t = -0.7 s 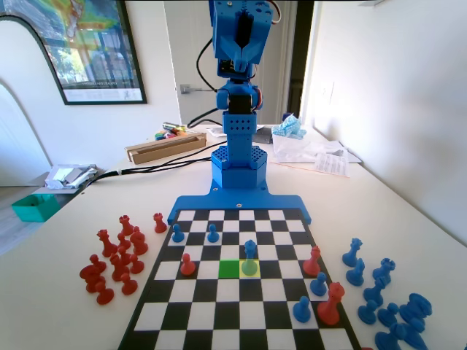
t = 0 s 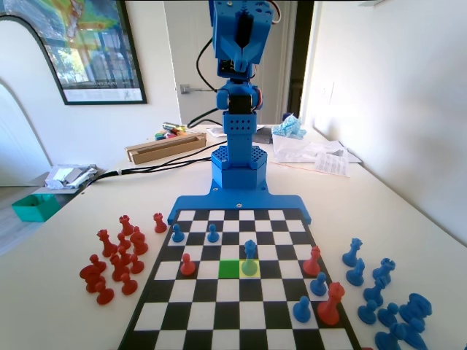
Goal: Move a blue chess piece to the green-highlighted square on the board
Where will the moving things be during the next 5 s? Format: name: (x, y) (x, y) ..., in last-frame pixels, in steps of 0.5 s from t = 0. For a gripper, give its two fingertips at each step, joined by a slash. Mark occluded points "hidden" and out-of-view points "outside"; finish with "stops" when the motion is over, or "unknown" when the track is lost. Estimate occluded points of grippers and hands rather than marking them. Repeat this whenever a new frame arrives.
blue chess king: (250, 260) (250, 260) (250, 260) (250, 260) (250, 260) (250, 260) (250, 260) (250, 260) (250, 260) (243, 259) (234, 258)
blue robot gripper: (238, 71)/(242, 71) (239, 70)/(244, 70) (240, 69)/(246, 69) (237, 125)/(255, 126) (237, 186)/(261, 189) (237, 226)/(262, 231) (235, 243)/(263, 250) (238, 251)/(265, 259) (242, 256)/(258, 260) (235, 256)/(248, 259) (224, 255)/(238, 259)

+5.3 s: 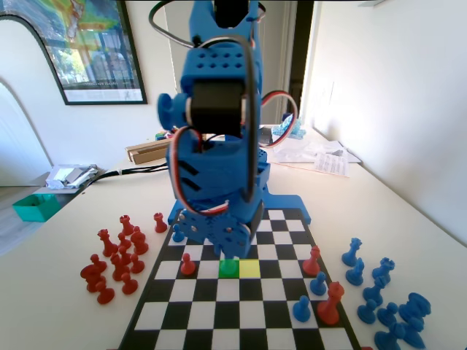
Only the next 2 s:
blue robot gripper: (218, 254)/(231, 259) (220, 252)/(237, 257) (214, 220)/(242, 229) (215, 123)/(243, 121) (231, 84)/(242, 83)

